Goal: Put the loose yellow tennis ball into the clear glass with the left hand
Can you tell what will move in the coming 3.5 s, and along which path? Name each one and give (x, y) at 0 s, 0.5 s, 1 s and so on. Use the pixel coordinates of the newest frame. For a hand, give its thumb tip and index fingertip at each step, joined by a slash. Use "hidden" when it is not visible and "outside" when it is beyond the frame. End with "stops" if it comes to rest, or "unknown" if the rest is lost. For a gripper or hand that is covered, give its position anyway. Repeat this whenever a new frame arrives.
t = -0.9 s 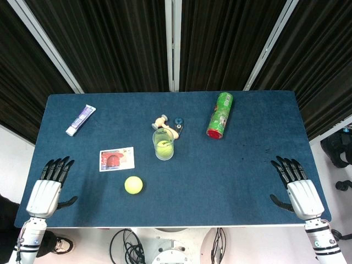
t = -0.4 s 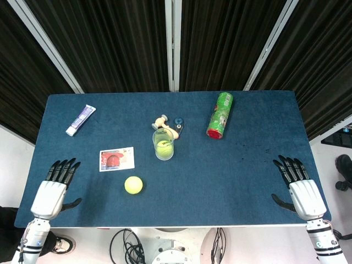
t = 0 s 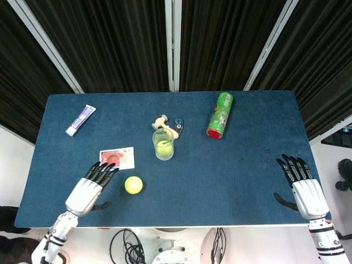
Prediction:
yellow tennis ball: (134, 185) (134, 185) (134, 185) (130, 182) (133, 145) (157, 135) (159, 134) (164, 143)
left robot hand: (109, 203)/(118, 169) (131, 201)/(147, 169) (134, 198)/(145, 176) (131, 192)/(139, 174) (137, 155)/(142, 136) (159, 146)/(168, 125) (162, 144)/(170, 123) (160, 146)/(173, 120)
right robot hand: (274, 193)/(277, 159) (276, 193)/(278, 158) (277, 191)/(279, 157) (277, 191)/(279, 157) (276, 192)/(279, 158) (278, 191)/(282, 157) (280, 190)/(284, 156) (281, 190)/(285, 156)

